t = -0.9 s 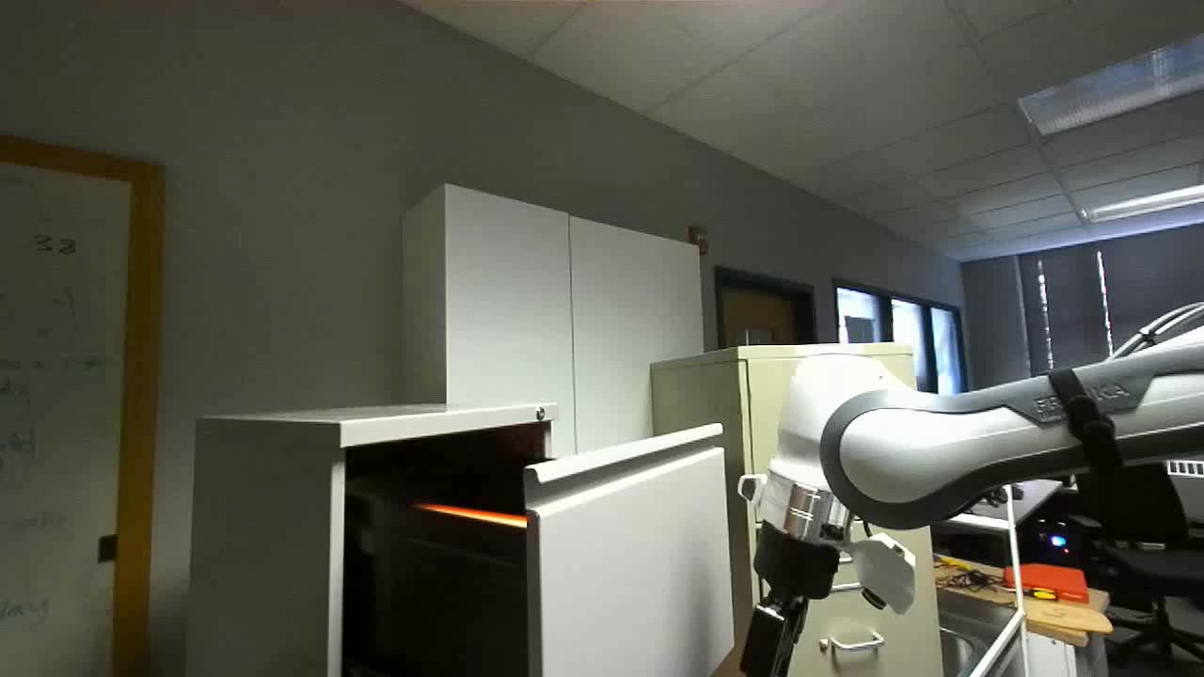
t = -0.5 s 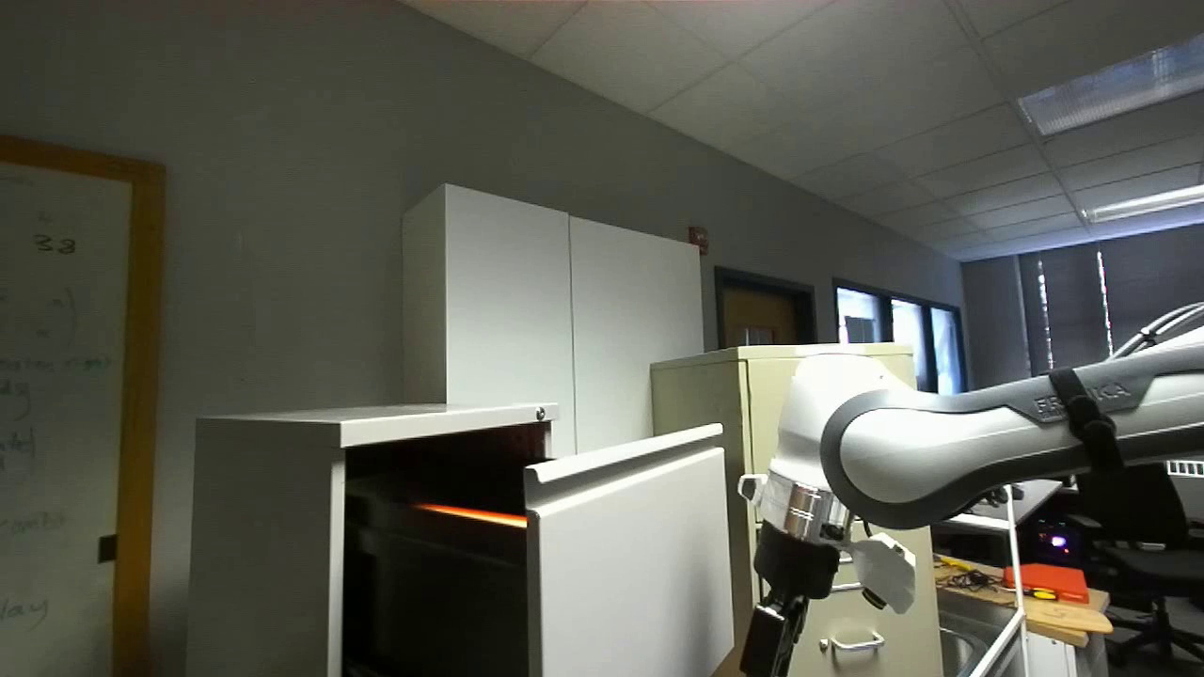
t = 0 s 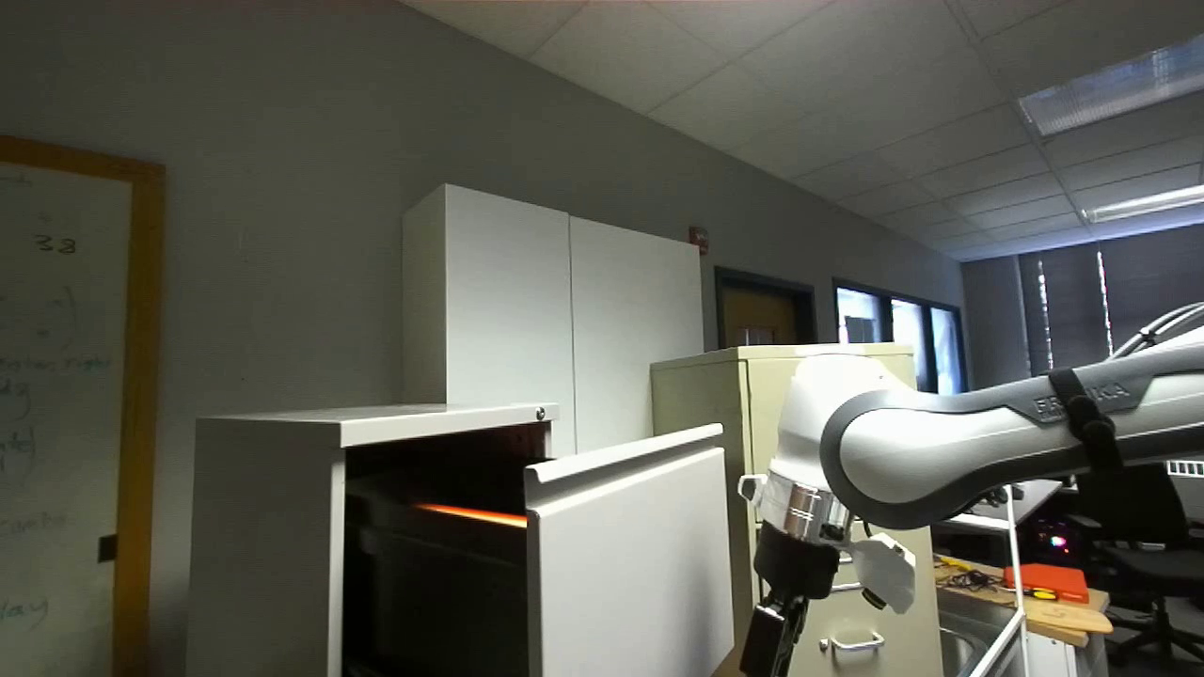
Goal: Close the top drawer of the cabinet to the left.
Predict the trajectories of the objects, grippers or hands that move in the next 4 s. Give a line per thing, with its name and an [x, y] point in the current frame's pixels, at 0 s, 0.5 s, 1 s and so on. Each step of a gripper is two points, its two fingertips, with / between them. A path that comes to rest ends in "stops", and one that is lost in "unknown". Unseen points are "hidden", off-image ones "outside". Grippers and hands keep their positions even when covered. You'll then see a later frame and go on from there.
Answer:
light gray filing cabinet drawer: [553, 577] [553, 577] [553, 577] [553, 577] [540, 575] [498, 569] [463, 564] [442, 559] [418, 555]
black robot gripper: [756, 675]/[749, 675] [755, 675]/[747, 675] [741, 675]/[735, 675] [712, 625]/[705, 620] [658, 572]/[651, 566] [584, 558]/[576, 553] [502, 528]/[495, 523] [453, 557]/[445, 552] [418, 568]/[410, 562]

